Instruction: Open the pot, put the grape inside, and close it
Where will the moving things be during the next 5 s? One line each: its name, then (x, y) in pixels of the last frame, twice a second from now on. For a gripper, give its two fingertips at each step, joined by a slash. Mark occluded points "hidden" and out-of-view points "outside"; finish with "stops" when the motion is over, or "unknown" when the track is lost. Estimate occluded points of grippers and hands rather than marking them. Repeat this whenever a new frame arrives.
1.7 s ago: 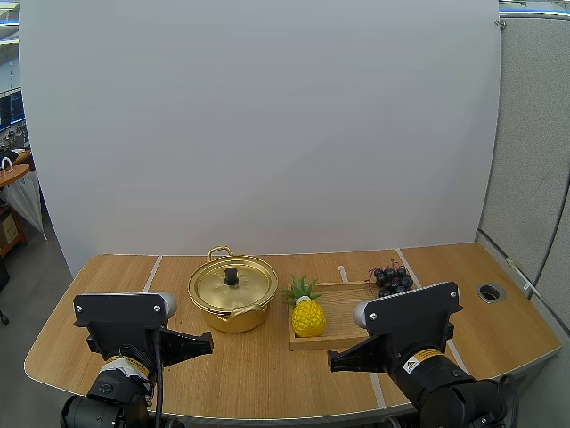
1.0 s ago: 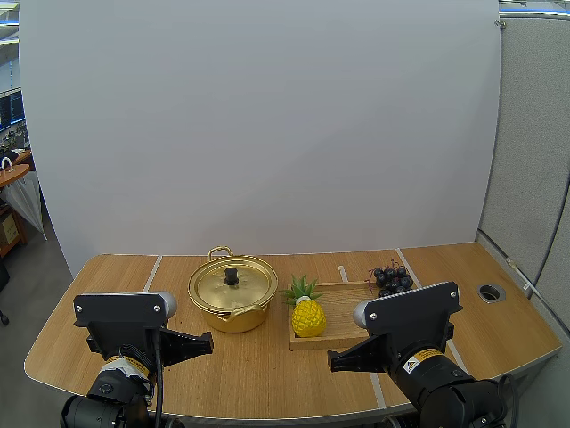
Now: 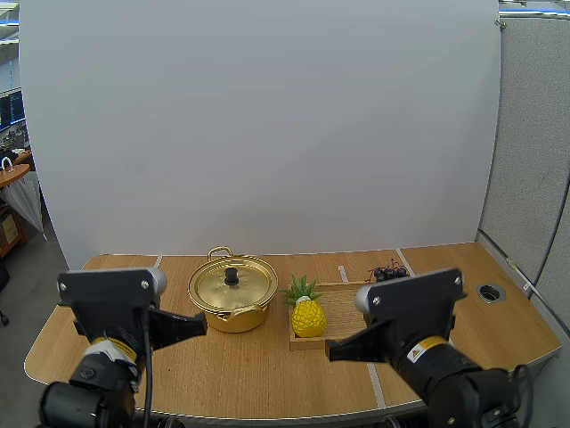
gold pot lid with black knob: (232, 284) (232, 284) (232, 284) (232, 284) (232, 284) (232, 284) (232, 284) (232, 284) (232, 284) (232, 277) (231, 260)
left gripper: (142, 280)/(148, 280) (138, 251)/(144, 251) (134, 223)/(141, 223) (161, 224)/(167, 224) (188, 225)/(193, 226) (199, 238)/(211, 241) (210, 251)/(228, 257) (218, 262)/(241, 270) (223, 272)/(242, 278) (226, 272)/(238, 276) (224, 255)/(236, 259)
right gripper: (379, 303)/(384, 302) (385, 281)/(391, 280) (392, 259)/(397, 259) (383, 269)/(388, 268) (373, 278)/(379, 277) stops

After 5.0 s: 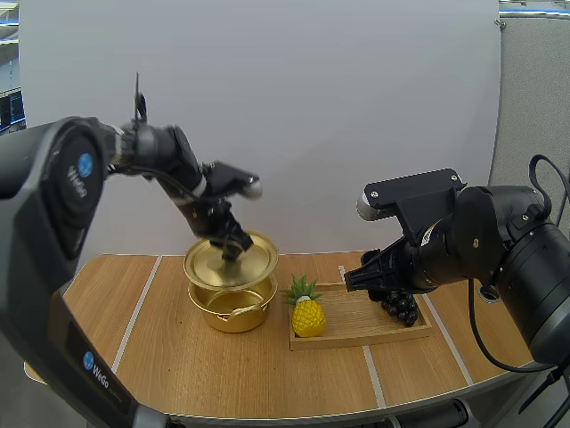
gold pot lid with black knob: (231, 260) (226, 155) (215, 73) (199, 8) (196, 0) stops
bunch of dark grapes: (396, 294) (396, 294) (396, 294) (396, 294) (396, 294) (396, 294) (396, 294) (396, 294) (396, 295) (399, 285) (396, 257)
left gripper: (224, 255)/(236, 259) (217, 149)/(230, 153) (204, 68)/(217, 71) (187, 2)/(200, 5) (183, 0)/(196, 0) stops
right gripper: (372, 278)/(378, 277) (373, 278)/(378, 277) (376, 274)/(382, 273) (381, 267)/(387, 266) (380, 277)/(400, 275) (377, 291)/(414, 286) (375, 300)/(416, 293) (375, 306)/(416, 300) (377, 307)/(412, 302) (385, 296)/(411, 292) (382, 267)/(408, 262)

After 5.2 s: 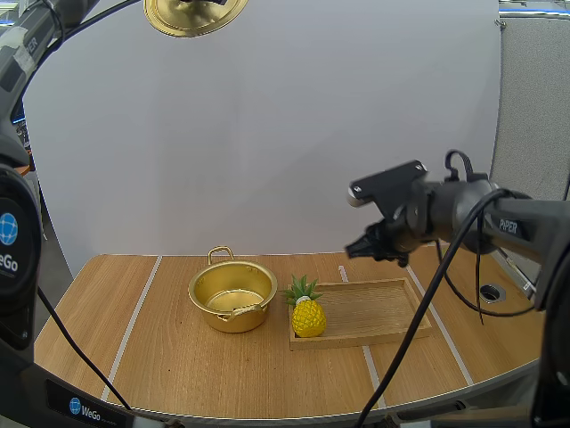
bunch of dark grapes: (387, 244) (290, 236) (265, 248) (239, 260) (235, 276) (235, 294) (230, 296) stops
right gripper: (373, 253)/(400, 249) (278, 243)/(304, 235) (253, 256)/(277, 245) (228, 268)/(250, 256) (223, 284)/(245, 273) (224, 301)/(246, 291) (215, 306)/(249, 292) (208, 287)/(247, 274) (229, 278)/(270, 264) (249, 269)/(293, 255) (277, 291)/(322, 273)

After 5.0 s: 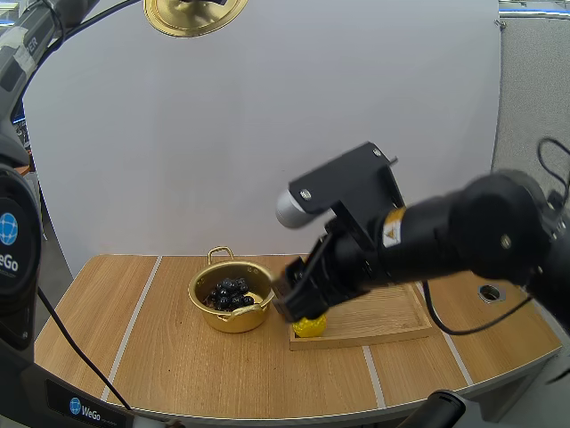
gold pot lid with black knob: (196, 0) (196, 0) (196, 0) (197, 4) (216, 64) (224, 148) (229, 235) (232, 263) (232, 278) (233, 281) (233, 283)
left gripper: (183, 0)/(196, 0) (183, 0)/(196, 0) (183, 0)/(196, 0) (184, 0)/(197, 1) (204, 58)/(218, 62) (214, 143)/(227, 147) (220, 231)/(232, 235) (224, 259)/(236, 262) (226, 274)/(237, 277) (227, 278)/(238, 282) (226, 280)/(238, 283)
right gripper: (277, 291)/(322, 273) (303, 291)/(349, 274) (318, 291)/(365, 275) (321, 291)/(368, 275) stops

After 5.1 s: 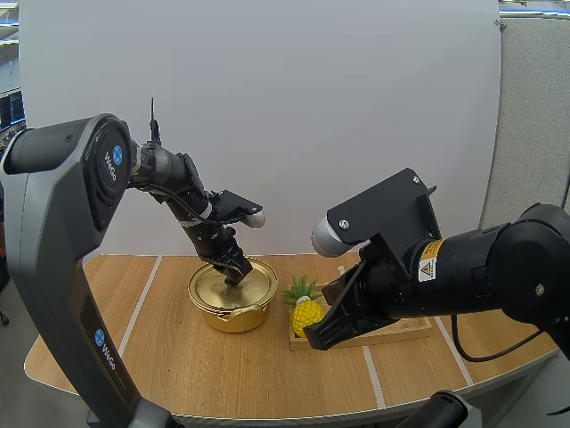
left gripper: (226, 280)/(238, 284) (223, 280)/(246, 289) (209, 187)/(239, 195) (183, 162)/(226, 162) (157, 213)/(207, 209) (126, 219)/(179, 216) (128, 220)/(165, 219) (157, 260)/(163, 260) (171, 285)/(177, 286) (151, 298)/(157, 298) (151, 298)/(157, 298)
right gripper: (324, 291)/(370, 275) (324, 291)/(370, 275) (327, 290)/(373, 274) (341, 285)/(390, 270) (365, 273)/(417, 261) (388, 221)/(442, 215) (386, 223)/(423, 220) (371, 276)/(378, 276) (373, 313)/(379, 312) stops

